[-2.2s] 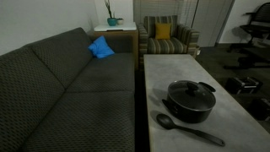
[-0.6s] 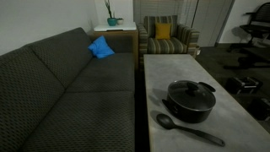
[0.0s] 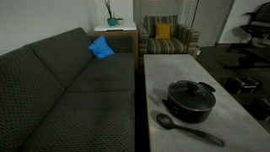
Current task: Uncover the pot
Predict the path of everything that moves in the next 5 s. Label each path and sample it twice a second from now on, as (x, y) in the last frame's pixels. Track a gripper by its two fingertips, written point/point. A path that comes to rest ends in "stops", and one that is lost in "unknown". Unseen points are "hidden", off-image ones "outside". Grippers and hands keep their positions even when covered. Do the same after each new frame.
gripper: outside outside outside outside outside outside/(248, 5) (268, 7)/(246, 5) (255, 23)/(236, 22) (232, 42)/(218, 43) (223, 59)/(211, 62) (215, 60)/(203, 64)

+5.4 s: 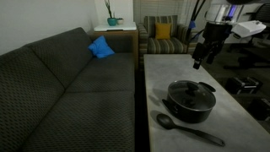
glass lid with black knob: (192, 95) (192, 95) (192, 95) (192, 95) (192, 95) (192, 95) (192, 95) (192, 94) (192, 90) (193, 86) (221, 85)
gripper: (208, 63)/(196, 68) (206, 71)/(195, 75) (199, 78)/(188, 81) (198, 85)/(187, 89) (194, 88)/(187, 91) (192, 88)/(188, 90) (192, 88)/(188, 90) (192, 88)/(188, 89) (191, 84)/(187, 85) (193, 78)/(188, 80) (221, 75)/(215, 77)

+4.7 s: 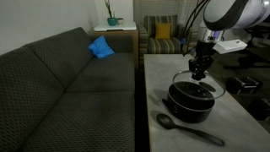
glass lid with black knob: (199, 85) (232, 87) (251, 97) (250, 109) (247, 111) (244, 109) (239, 107) (229, 106) (218, 106) (218, 111) (218, 111)
black cooking pot: (190, 102) (190, 102) (190, 102) (190, 102) (189, 102) (189, 102) (187, 101) (181, 100) (175, 100) stops
gripper: (200, 77)/(194, 79) (233, 76)/(227, 77) (257, 88)/(249, 88) (252, 102)/(243, 101) (252, 103)/(243, 102) (255, 103)/(246, 102) (242, 100)/(234, 99) (229, 96)/(221, 95) (221, 101)/(214, 100) (220, 106)/(213, 104) (220, 105)/(210, 103)

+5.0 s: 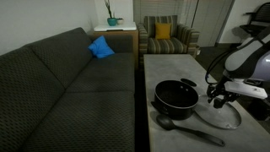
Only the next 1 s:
gripper: (220, 105)/(210, 103) (231, 84)/(213, 80) (244, 67)/(223, 64)

